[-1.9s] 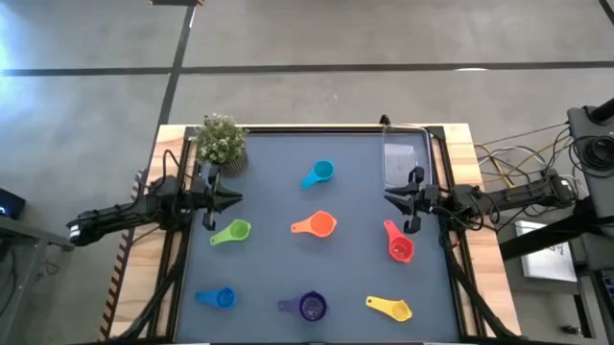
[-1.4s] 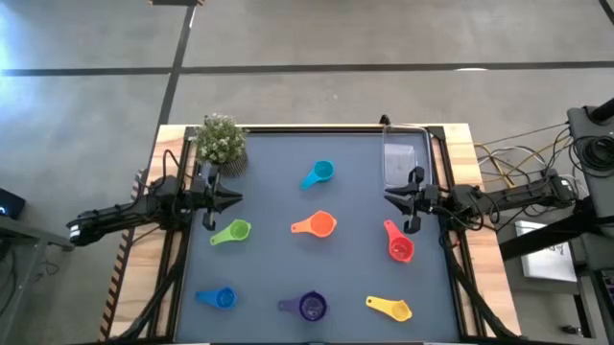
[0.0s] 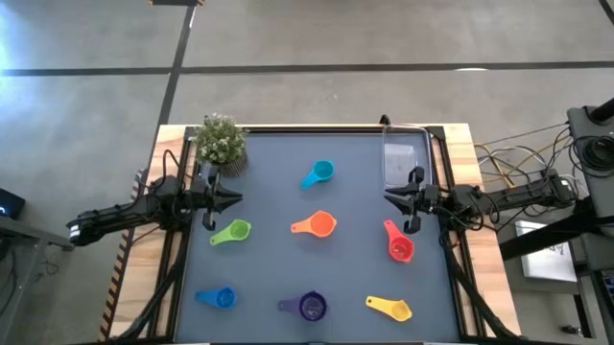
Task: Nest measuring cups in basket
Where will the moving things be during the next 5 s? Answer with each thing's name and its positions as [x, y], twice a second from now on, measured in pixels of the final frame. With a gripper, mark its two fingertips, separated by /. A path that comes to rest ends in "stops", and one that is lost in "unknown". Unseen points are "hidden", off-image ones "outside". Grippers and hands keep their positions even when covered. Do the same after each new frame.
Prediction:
robot's left gripper: [243, 197]/[243, 198] [243, 197]/[243, 198] [243, 197]/[243, 198] [243, 197]/[243, 198] [243, 197]/[243, 198] [243, 196]/[243, 198] [236, 185]/[236, 186] [254, 187]/[254, 189] [282, 200]/[282, 200] [303, 217]/[303, 221] [306, 218]/[307, 233]

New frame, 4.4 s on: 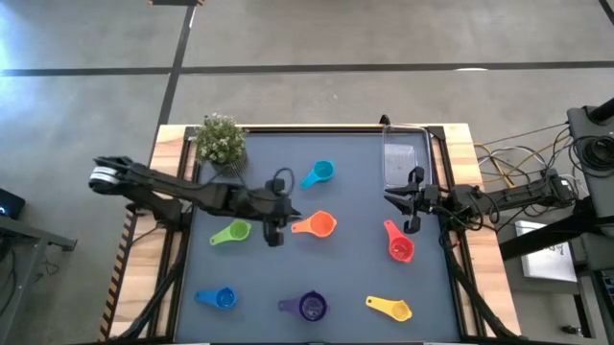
orange measuring cup: [316, 224] [316, 224] [316, 224] [316, 224] [316, 224] [316, 224] [316, 224] [316, 224] [314, 228] [307, 260] [309, 287]
robot's left gripper: [301, 215]/[301, 217] [306, 218]/[307, 232] [303, 218]/[305, 233] [300, 218]/[303, 233] [299, 215]/[302, 230] [297, 221]/[299, 232] [297, 221]/[299, 230] [298, 223]/[299, 228] [297, 226]/[298, 232] [287, 255]/[287, 261] [295, 284]/[293, 291]

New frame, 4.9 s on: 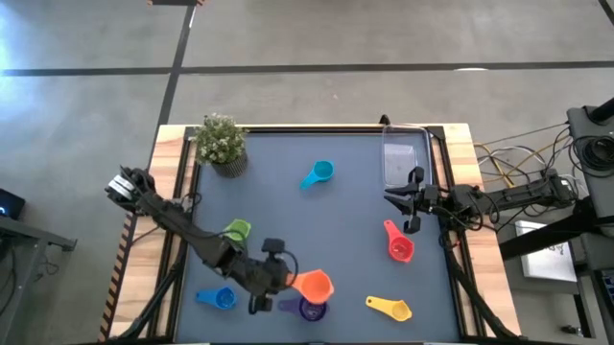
orange measuring cup: [310, 286] [307, 295] [305, 302] [305, 301] [304, 302] [305, 300] [307, 290] [308, 277] [308, 256] [299, 230] [297, 226]
purple measuring cup: [304, 306] [304, 306] [304, 306] [304, 306] [304, 306] [304, 304] [306, 294] [307, 279] [307, 258] [300, 232] [299, 230]
robot's left gripper: [293, 278]/[292, 285] [293, 292]/[291, 300] [290, 288]/[289, 296] [283, 290]/[281, 305] [291, 287]/[290, 308] [291, 290]/[290, 310] [290, 292]/[290, 302] [292, 270]/[292, 279] [292, 248]/[292, 256] [286, 229]/[287, 237] [285, 225]/[286, 233]

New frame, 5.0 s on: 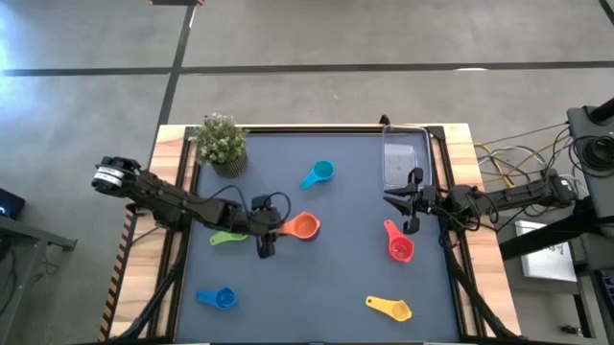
robot's left gripper: [285, 225]/[286, 233] [284, 228]/[285, 236] [284, 228]/[285, 238] [288, 222]/[290, 235] [275, 221]/[277, 233] [279, 221]/[281, 233] [275, 223]/[277, 234] [261, 224]/[264, 235] [247, 221]/[251, 231] [235, 222]/[239, 233] [225, 222]/[229, 233]

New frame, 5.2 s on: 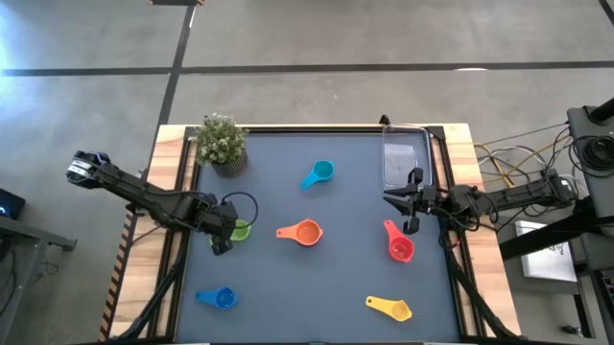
robot's left gripper: [225, 224]/[229, 234] [224, 226]/[229, 239] [221, 224]/[228, 240] [221, 224]/[228, 241] [221, 225]/[228, 241] [222, 225]/[228, 241] [231, 222]/[236, 237] [268, 212]/[271, 228] [276, 209]/[278, 225] stops
robot's right gripper: [382, 199]/[382, 195] [382, 199]/[382, 195] [382, 199]/[382, 195] [382, 199]/[382, 195] [382, 199]/[382, 195] [382, 199]/[382, 194] [382, 196]/[382, 192] [375, 204]/[376, 200] [386, 227]/[387, 224] [397, 241]/[398, 237] [404, 240]/[407, 235]

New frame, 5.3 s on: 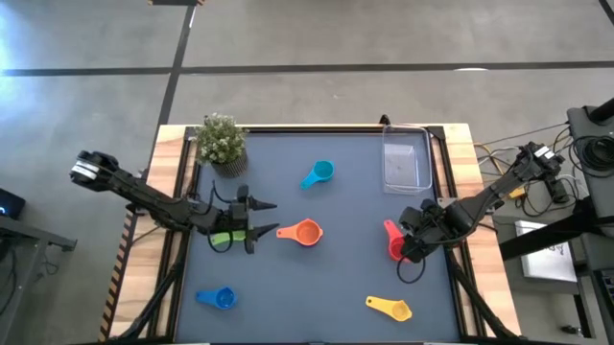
red measuring cup: [399, 242] [398, 243] [397, 243] [397, 243] [396, 243] [393, 247] [376, 240] [348, 233] [320, 226] [304, 223] [305, 226]
robot's left gripper: [278, 207]/[280, 223] [278, 208]/[280, 223] [278, 209]/[280, 224] [278, 209]/[280, 224] [278, 210]/[280, 225] [278, 210]/[280, 225] [278, 210]/[280, 225] [278, 211]/[280, 227] [270, 210]/[271, 225] [263, 207]/[264, 222] [264, 208]/[265, 223]
robot's right gripper: [404, 240]/[409, 230] [407, 239]/[412, 230] [405, 241]/[409, 232] [404, 244]/[408, 235] [404, 244]/[407, 238] [401, 246]/[401, 246] [382, 236]/[382, 236] [343, 222]/[343, 222] [313, 217]/[313, 217] [308, 215]/[308, 215] [308, 217]/[308, 214]

